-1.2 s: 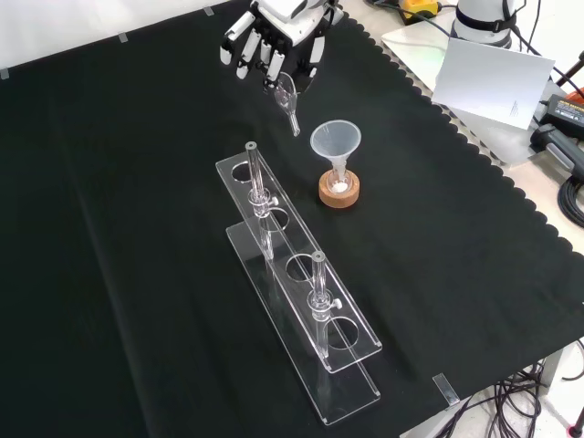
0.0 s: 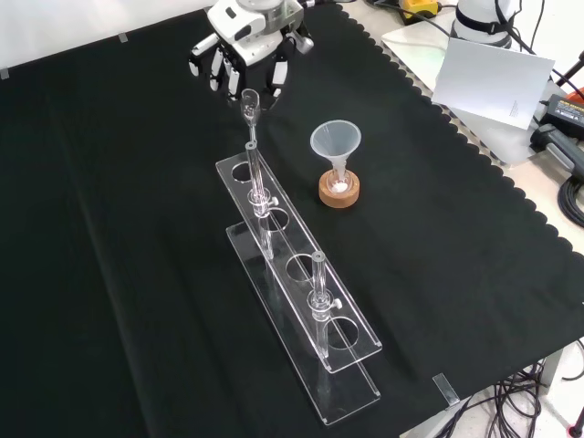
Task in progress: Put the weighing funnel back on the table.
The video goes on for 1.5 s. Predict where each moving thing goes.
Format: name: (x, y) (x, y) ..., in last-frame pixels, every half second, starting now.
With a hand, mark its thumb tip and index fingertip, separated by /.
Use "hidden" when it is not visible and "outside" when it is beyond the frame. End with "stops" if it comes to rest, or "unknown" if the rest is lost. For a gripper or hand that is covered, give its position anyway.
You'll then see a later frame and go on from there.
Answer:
clear glass weighing funnel: (251, 113) (241, 124) (232, 130) (234, 130)
white robot hand: (265, 107)/(234, 106) (255, 120)/(225, 118) (246, 126)/(217, 125) (257, 127)/(202, 124)

